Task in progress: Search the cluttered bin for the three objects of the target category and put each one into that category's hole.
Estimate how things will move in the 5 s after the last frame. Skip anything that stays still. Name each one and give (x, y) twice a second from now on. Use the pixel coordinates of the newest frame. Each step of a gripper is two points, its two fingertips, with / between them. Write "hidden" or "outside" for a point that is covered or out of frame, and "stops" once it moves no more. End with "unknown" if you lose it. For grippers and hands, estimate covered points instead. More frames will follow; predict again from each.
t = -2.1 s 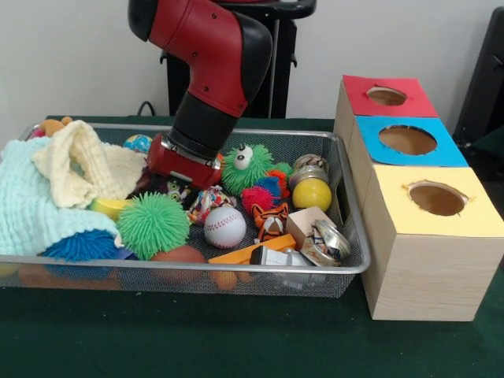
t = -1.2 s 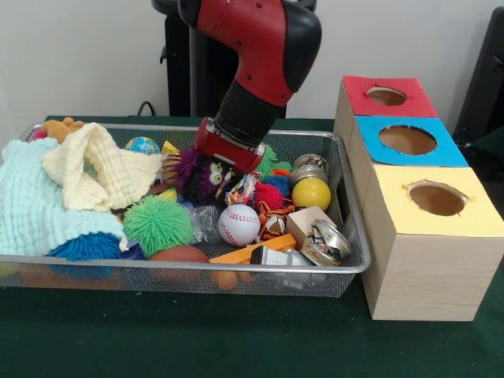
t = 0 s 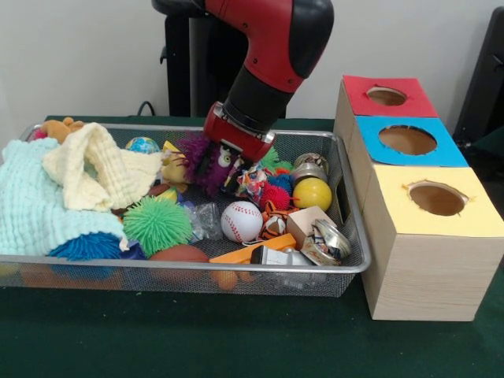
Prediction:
purple spiky toy with eyes: (208, 164) (204, 169) (198, 174) (198, 179) (197, 183) (196, 186) (194, 187) (196, 187) (202, 184) (203, 185) (207, 184)
multicolored polka-dot cloth: (252, 182) (249, 185) (246, 187) (245, 194) (244, 198) (244, 201) (247, 204) (244, 203) (242, 201) (242, 201) (246, 198)
white baseball: (241, 222) (241, 222) (241, 222) (243, 229) (240, 233) (235, 232) (232, 233) (232, 233) (235, 234) stops
gripper: (222, 186)/(199, 174) (220, 193)/(197, 182) (224, 196)/(200, 186) (235, 202)/(210, 192) (235, 210)/(209, 200) (213, 206)/(188, 195) (207, 219)/(183, 209) (204, 209)/(180, 199) (169, 188)/(143, 178) (176, 200)/(151, 194) (214, 199)/(191, 196)

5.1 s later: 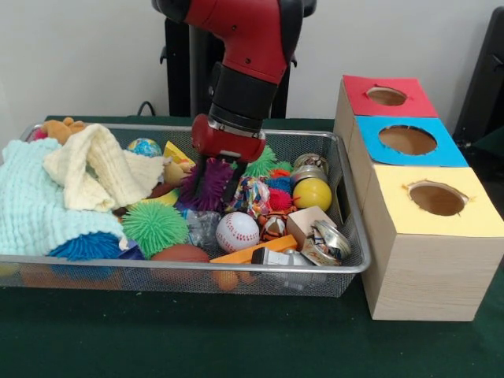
gripper: (220, 200)/(197, 197) (233, 204)/(211, 202) (237, 216)/(215, 214) (244, 217)/(223, 215) (251, 209)/(230, 207) (248, 204)/(227, 201) (235, 209)/(213, 205) (208, 230)/(187, 226) (198, 246)/(177, 243) (197, 253)/(173, 251) (198, 240)/(172, 237)

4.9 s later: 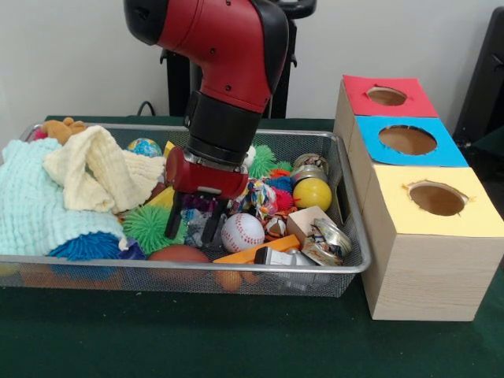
crushed clear plastic bottle: (202, 225) (200, 221) (201, 221) (202, 222) (206, 222) (213, 220) (211, 219) (213, 218) (212, 216) (214, 210) (223, 203)
purple spiky toy with eyes: (203, 193) (203, 193) hidden hidden hidden hidden hidden hidden hidden (201, 183) (201, 180)
multicolored polka-dot cloth: (253, 198) (255, 197) (257, 196) (257, 196) (258, 195) (259, 193) (257, 193) (257, 192) (256, 192) (253, 191) (250, 189)
white baseball: (243, 234) (250, 231) (251, 231) (251, 231) (255, 230) (258, 228) (257, 229) stops
green spiky ball: (154, 232) (155, 232) (156, 232) (156, 232) (159, 232) (165, 228) (166, 225) (169, 224) (168, 222) (169, 220) (176, 217)
gripper: (198, 243)/(172, 240) (198, 238)/(173, 236) (199, 245)/(173, 243) (198, 248)/(172, 246) (204, 248)/(177, 245) (215, 246)/(188, 240) (212, 247)/(186, 238) (213, 247)/(188, 237) (213, 244)/(189, 232) (218, 233)/(191, 227) (229, 221)/(202, 218)

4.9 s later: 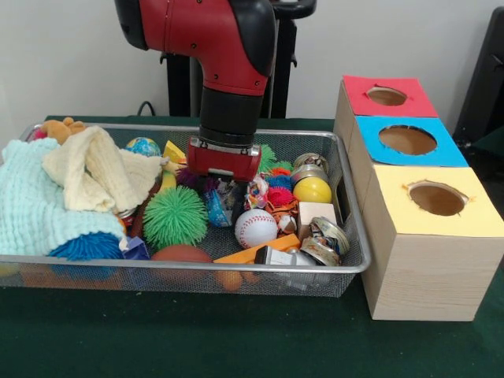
crushed clear plastic bottle: (222, 203) (228, 200) (228, 200) (230, 199) (232, 197) (233, 195) (234, 192) (237, 192) (243, 194) (248, 195) (249, 181)
multicolored polka-dot cloth: (250, 189) (250, 187) (250, 187) (251, 186) (252, 183) (254, 171) (256, 161) stops
green spiky ball: (175, 217) (181, 217) (182, 217) (184, 217) (186, 218) (184, 223) stops
gripper: (227, 222)/(200, 218) (233, 218)/(207, 216) (234, 218)/(208, 216) (236, 217)/(209, 216) (240, 217)/(213, 216) (241, 196)/(214, 194) (247, 179)/(221, 178) (251, 181)/(225, 179) (251, 185)/(237, 185) (249, 185)/(247, 185) (249, 180)/(247, 180)

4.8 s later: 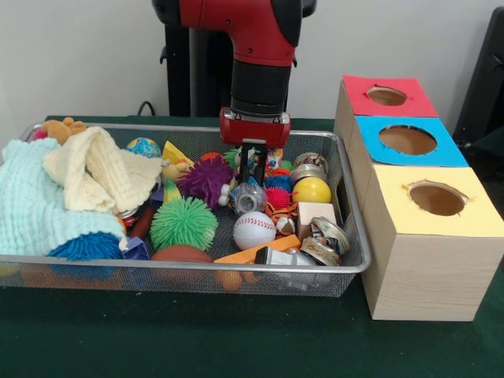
crushed clear plastic bottle: (248, 195) (251, 161) (253, 128) (260, 128) (289, 107) (320, 89) (338, 79) (349, 77) (330, 108) (298, 146) (286, 162)
gripper: (249, 186)/(246, 186) (250, 147)/(248, 147) (252, 119)/(251, 119) (261, 117)/(260, 117) (292, 94)/(291, 94) (333, 76)/(332, 76) (348, 80)/(348, 80) (368, 86)/(368, 86) (396, 92)/(396, 92) (421, 105)/(421, 105) (418, 112)/(418, 112)

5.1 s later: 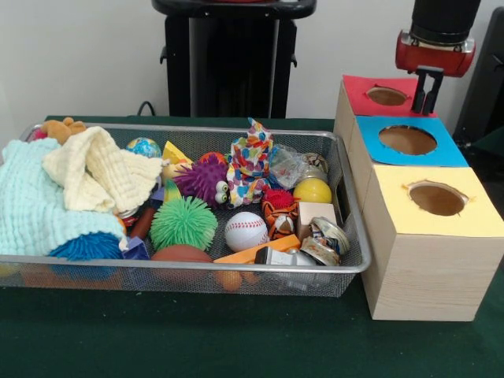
gripper: (416, 113)/(416, 113) (376, 116)/(376, 116) (356, 119)/(330, 113) (354, 120)/(328, 114) (349, 124)/(323, 118) (348, 125)/(322, 119) (347, 126)/(320, 122) (310, 147)/(283, 142) (276, 166)/(249, 160) (275, 174)/(249, 169) (275, 173)/(249, 168)

